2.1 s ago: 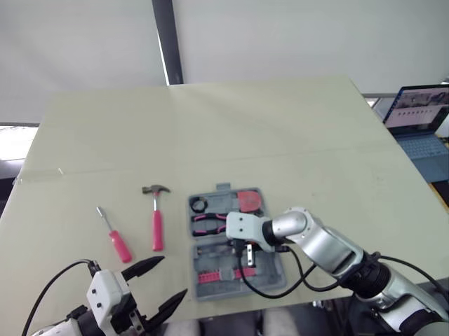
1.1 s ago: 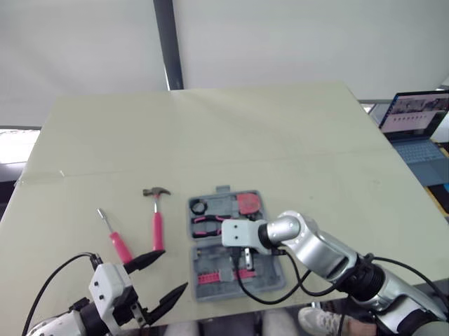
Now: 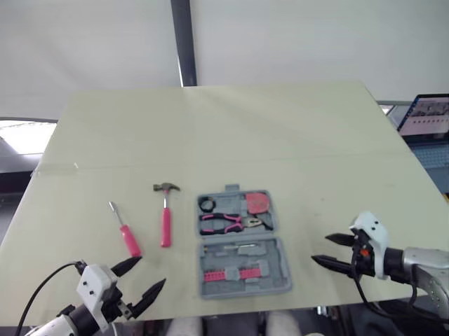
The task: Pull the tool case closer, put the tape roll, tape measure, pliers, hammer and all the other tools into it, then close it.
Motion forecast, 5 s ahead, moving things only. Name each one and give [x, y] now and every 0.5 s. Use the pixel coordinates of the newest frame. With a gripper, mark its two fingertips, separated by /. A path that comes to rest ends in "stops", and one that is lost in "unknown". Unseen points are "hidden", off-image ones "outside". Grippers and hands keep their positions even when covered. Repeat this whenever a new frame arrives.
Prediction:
left gripper: [142, 256]/[166, 278] [140, 257]/[164, 279] [145, 254]/[169, 274] [149, 252]/[175, 269] [145, 244]/[170, 257] [135, 204]/[168, 206] [147, 203]/[175, 200] [156, 204]/[180, 201] [160, 200]/[177, 198] [165, 196]/[171, 196] [173, 204]/[178, 206]
right gripper: [324, 237]/[311, 257] [328, 235]/[313, 255] [326, 227]/[311, 251] [323, 219]/[309, 248] [311, 217]/[300, 250] [314, 211]/[301, 242] [316, 206]/[302, 234] [318, 209]/[302, 236] [319, 208]/[302, 235] [320, 210]/[303, 237] [321, 219]/[307, 249]

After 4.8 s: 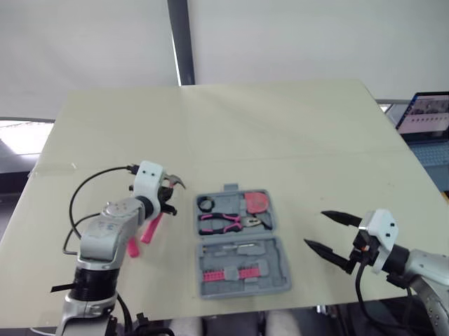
pink-handled hammer: [160, 207] [167, 239] [169, 271] [186, 263] [212, 248] [225, 250] [238, 252] [243, 255] [244, 256] stops
left gripper: [164, 190]/[170, 192] [185, 224]/[189, 228] [197, 257]/[199, 263] [214, 252]/[216, 258] [236, 242]/[239, 247] [249, 245]/[251, 250] [259, 249]/[260, 253] [265, 252]/[266, 257] [267, 252]/[268, 259] [274, 247]/[276, 253] [274, 242]/[275, 245]
right gripper: [321, 212]/[304, 239] [322, 230]/[312, 264] [321, 238]/[315, 276] [319, 236]/[313, 274] [323, 237]/[316, 274] [327, 240]/[321, 276] [330, 239]/[323, 276] [336, 242]/[330, 279] stops

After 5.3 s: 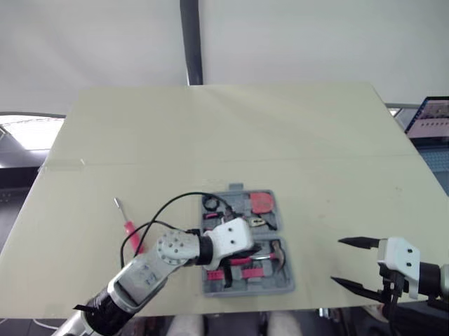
left gripper: [260, 246]/[261, 249] [250, 251]/[251, 254] [241, 256]/[242, 259] [237, 258]/[238, 261] [237, 260]/[238, 263] [237, 261]/[238, 264] [215, 265]/[221, 273] [179, 270]/[194, 286] [143, 275]/[166, 300] [129, 272]/[156, 292] [121, 267]/[151, 280]
right gripper: [337, 241]/[330, 276] [337, 239]/[330, 275] [337, 238]/[330, 273] [338, 238]/[330, 273] [338, 238]/[330, 273] [339, 239]/[330, 274] [335, 240]/[327, 275] [329, 242]/[321, 276] [323, 245]/[315, 278] [319, 236]/[313, 272] [316, 226]/[311, 264]

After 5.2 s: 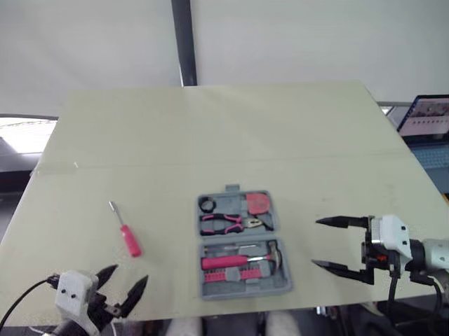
pink-handled screwdriver: [126, 230] [126, 230] [126, 230] [124, 229] [122, 228] [126, 229] [156, 246] [185, 264] [214, 277] [236, 277] [245, 280]
left gripper: [118, 265]/[149, 274] [114, 244]/[145, 247] [110, 224]/[140, 220] [117, 229]/[134, 226] [121, 233]/[129, 231] [123, 235]/[131, 235] [149, 250]/[155, 254] [176, 265]/[180, 273] [204, 276]/[206, 287] [225, 275]/[227, 286] [233, 277]/[234, 288]
right gripper: [315, 221]/[311, 260] [316, 218]/[312, 256] [317, 216]/[313, 252] [318, 215]/[313, 251] [319, 214]/[312, 250] [319, 216]/[312, 251] [324, 224]/[317, 260] [328, 232]/[322, 269] [332, 239]/[327, 276] [333, 241]/[330, 279] [333, 243]/[330, 282]

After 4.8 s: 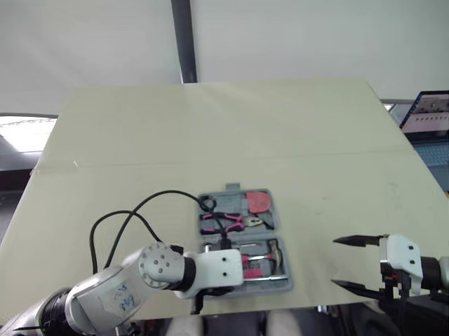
left gripper: [232, 277]/[234, 288] [233, 278]/[234, 288] [238, 279]/[240, 288] [241, 279]/[243, 288] [243, 278]/[244, 287] [242, 278]/[243, 287] [240, 279]/[241, 283] [241, 280]/[242, 283] stops

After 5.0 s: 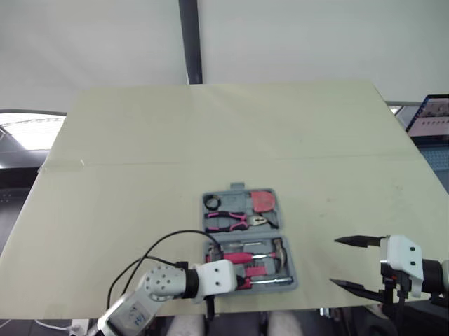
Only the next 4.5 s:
left gripper: [244, 280]/[245, 283] [232, 262]/[233, 266] [155, 249]/[177, 265] [132, 254]/[154, 267] [162, 238]/[169, 244] [187, 231]/[189, 233] [198, 234]/[200, 236] [202, 235]/[203, 237] [207, 237]/[209, 239] [208, 239]/[209, 242]
right gripper: [334, 240]/[329, 279] [332, 234]/[326, 272] [324, 235]/[314, 269] [330, 236]/[320, 259] [324, 228]/[319, 235] [299, 224]/[299, 226] [290, 223]/[289, 225] [283, 225]/[282, 227] [278, 231]/[277, 233] [279, 235]/[278, 237]

